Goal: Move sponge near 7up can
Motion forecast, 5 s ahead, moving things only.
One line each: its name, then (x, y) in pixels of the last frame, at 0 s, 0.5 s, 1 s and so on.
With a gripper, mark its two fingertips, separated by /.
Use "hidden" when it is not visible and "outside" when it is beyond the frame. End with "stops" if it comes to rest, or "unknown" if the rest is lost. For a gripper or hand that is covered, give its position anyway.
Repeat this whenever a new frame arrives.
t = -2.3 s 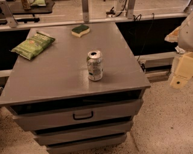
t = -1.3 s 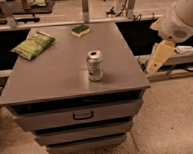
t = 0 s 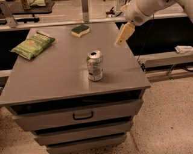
green and yellow sponge: (81, 31) (81, 31) (81, 31) (81, 31) (81, 31) (81, 31) (81, 31) (81, 30) (81, 29) (81, 28) (87, 29)
robot gripper: (116, 46)/(121, 9) (103, 42)/(111, 9) (90, 38)/(102, 9) (78, 37)/(94, 14) (74, 37)/(90, 18) (75, 38)/(90, 20) (74, 38)/(89, 22) (73, 37)/(87, 22) (75, 35)/(88, 22) (77, 33)/(88, 22) (84, 34)/(93, 22)

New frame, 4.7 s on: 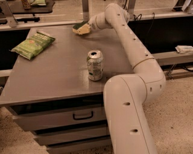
green and yellow sponge: (81, 28) (90, 29) (99, 31) (104, 38) (108, 45) (109, 52) (108, 59) (106, 59) (105, 59) (106, 59) (108, 61)
robot gripper: (77, 32)/(88, 22) (88, 35)/(96, 22) (98, 38)/(104, 22) (106, 46)/(108, 29) (112, 53)/(109, 34) (116, 59)/(109, 40) (115, 65)/(104, 48) (114, 64)/(102, 48) (113, 64)/(100, 48) (114, 65)/(100, 48) (119, 67)/(101, 48)

